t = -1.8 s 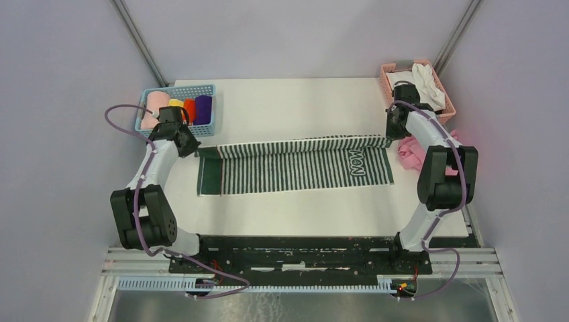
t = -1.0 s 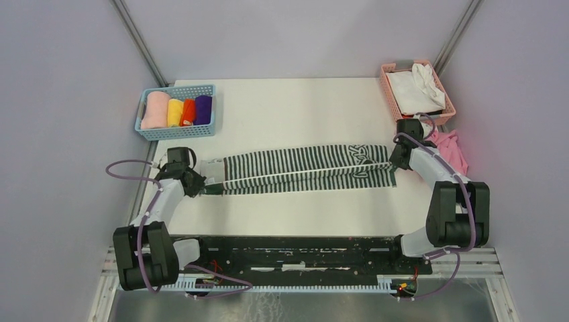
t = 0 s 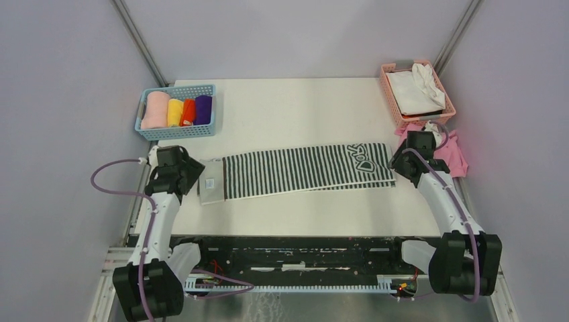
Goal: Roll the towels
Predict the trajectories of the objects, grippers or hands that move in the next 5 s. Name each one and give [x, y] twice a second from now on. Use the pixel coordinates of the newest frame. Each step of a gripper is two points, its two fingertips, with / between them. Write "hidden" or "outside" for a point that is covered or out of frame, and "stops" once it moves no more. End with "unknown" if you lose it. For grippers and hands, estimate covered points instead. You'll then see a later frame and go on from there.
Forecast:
robot's left gripper: [191, 182]/[201, 167] [195, 189]/[206, 174] [198, 206]/[205, 195] [200, 204]/[205, 196] [201, 194]/[201, 194] [198, 186]/[198, 186] [198, 186]/[198, 186] [199, 185]/[199, 185] [198, 185]/[198, 185] [196, 176]/[196, 176] [195, 139]/[195, 139]
robot's right gripper: [394, 164]/[406, 172] [396, 173]/[405, 180] [389, 172]/[397, 179] [385, 173]/[393, 180] [389, 172]/[396, 178] [394, 178]/[397, 180] [391, 178]/[396, 182] [391, 174]/[397, 179] [391, 179]/[395, 182] [397, 177]/[397, 178] [396, 140]/[396, 140]

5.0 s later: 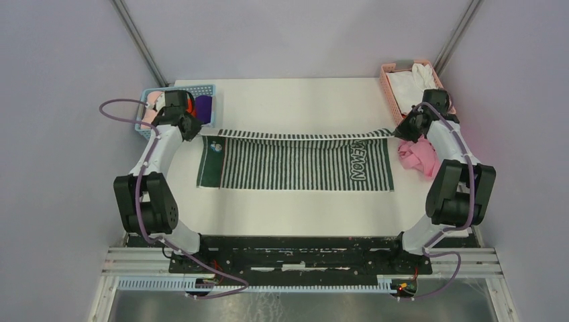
green and white striped towel: [296, 162] [296, 164] [297, 169] [298, 171] [300, 173] [301, 175] [301, 179] [301, 181] [299, 179] [296, 180] [294, 181]
robot's left gripper: [196, 131]/[196, 131] [197, 149]/[197, 149] [196, 177]/[196, 177] [198, 181]/[198, 181] [200, 186]/[200, 186] [202, 190]/[202, 190] [202, 190]/[202, 190] [199, 190]/[199, 190] [196, 189]/[196, 189] [193, 188]/[193, 188] [188, 192]/[192, 186]
robot's right gripper: [396, 134]/[396, 134] [391, 152]/[391, 152] [397, 180]/[397, 180] [397, 188]/[397, 188] [400, 186]/[400, 186] [399, 194]/[399, 194] [405, 195]/[405, 195] [398, 208]/[398, 208] [397, 198]/[397, 198] [393, 199]/[393, 199] [388, 199]/[395, 207]

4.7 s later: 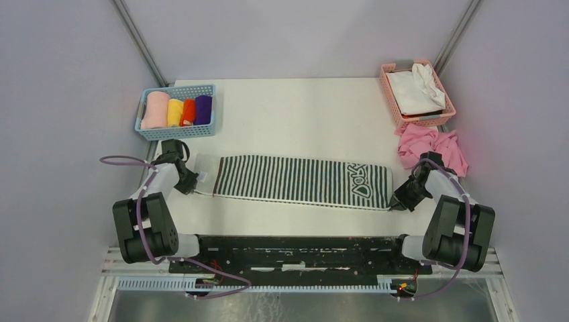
green and white striped towel: [294, 181] [293, 181] [293, 181] [288, 181] [285, 181] [287, 177] [290, 173] [290, 173] [289, 173] [288, 173] [308, 167]
robot's left gripper: [192, 189]/[192, 189] [181, 187]/[189, 177] [206, 156]/[209, 153] [197, 167]/[199, 165] [193, 171]/[198, 162] [227, 174]/[235, 168] [233, 180]/[240, 173] [220, 171]/[230, 163] [197, 160]/[215, 152] [192, 163]/[211, 155] [190, 163]/[209, 155]
robot's right gripper: [389, 206]/[390, 207] [394, 180]/[403, 189] [380, 151]/[386, 159] [382, 158]/[387, 165] [379, 156]/[386, 163] [370, 160]/[376, 165] [378, 152]/[383, 157] [380, 148]/[388, 153] [378, 171]/[389, 176] [377, 178]/[384, 181] [391, 168]/[391, 168]

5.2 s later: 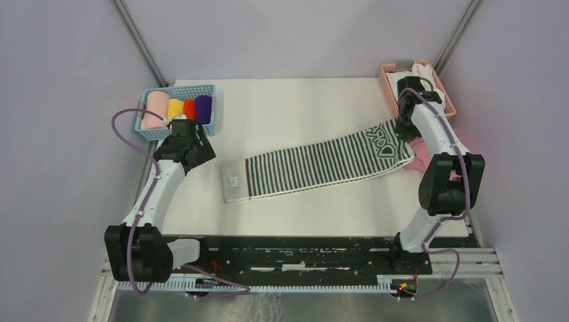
green and white striped towel: [320, 164] [320, 165] [317, 166] [309, 167] [304, 168] [303, 168] stops
robot's left gripper: [191, 164]/[210, 155] [221, 175]/[238, 165] [246, 178]/[255, 172] [254, 175]/[256, 173] [254, 176]/[256, 174] [254, 176]/[256, 174] [241, 181]/[248, 177] [249, 168]/[260, 162] [255, 179]/[260, 174] [261, 156]/[267, 151] [261, 157]/[263, 154]
robot's right gripper: [408, 142]/[408, 142] [403, 134]/[403, 134] [334, 143]/[334, 143] [290, 153]/[290, 153] [269, 164]/[269, 164] [261, 172]/[261, 172] [262, 171]/[273, 169] [321, 160]/[331, 162] [335, 165]/[341, 170] [331, 128]/[336, 134] [325, 138]/[329, 144]

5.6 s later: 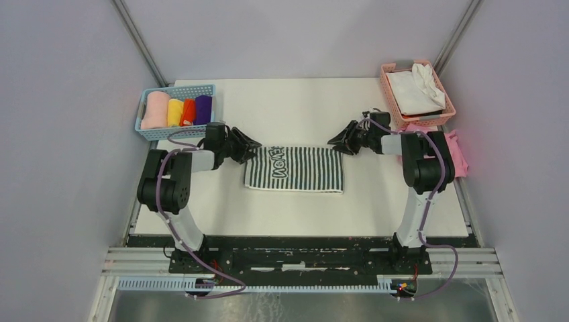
green and white striped towel: [294, 169] [292, 182] [288, 188] [286, 191] [287, 184] [289, 178] [289, 178] [286, 176] [278, 170] stops
robot's left gripper: [254, 153]/[260, 144] [246, 155]/[257, 146] [248, 171]/[256, 166] [243, 173]/[250, 168] [264, 146]/[274, 142] [265, 137]/[279, 132] [257, 178]/[272, 174] [258, 193]/[268, 189] [236, 176]/[254, 167] [226, 199]/[243, 184] [231, 205]/[246, 189]
robot's right gripper: [330, 142]/[334, 148] [326, 175]/[333, 179] [292, 143]/[299, 145] [261, 155]/[266, 157] [292, 147]/[296, 150] [306, 134]/[310, 138] [298, 172]/[303, 174] [294, 194]/[301, 194] [286, 196]/[295, 189] [284, 215]/[289, 200] [287, 210]/[287, 210]

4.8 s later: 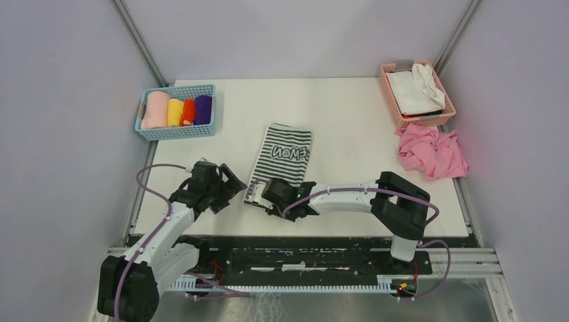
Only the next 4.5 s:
green and white striped towel: [278, 170] [279, 165] [279, 166] [279, 167] [277, 164] [277, 162] [278, 159] [280, 156] [283, 154] [284, 152]
robot's left gripper: [229, 202]/[245, 186] [238, 208]/[251, 192] [243, 201]/[252, 189] [241, 191]/[241, 191] [228, 193]/[239, 180] [224, 196]/[238, 180] [234, 197]/[246, 183] [239, 187]/[249, 174] [243, 180]/[252, 168] [243, 179]/[252, 168]
robot's right gripper: [287, 213]/[289, 207] [284, 206]/[284, 206] [278, 206]/[278, 206] [276, 207]/[276, 207] [274, 201]/[274, 201] [276, 197]/[276, 197] [276, 195]/[276, 195] [276, 192]/[279, 193] [274, 188]/[282, 180] [275, 192]/[279, 185]

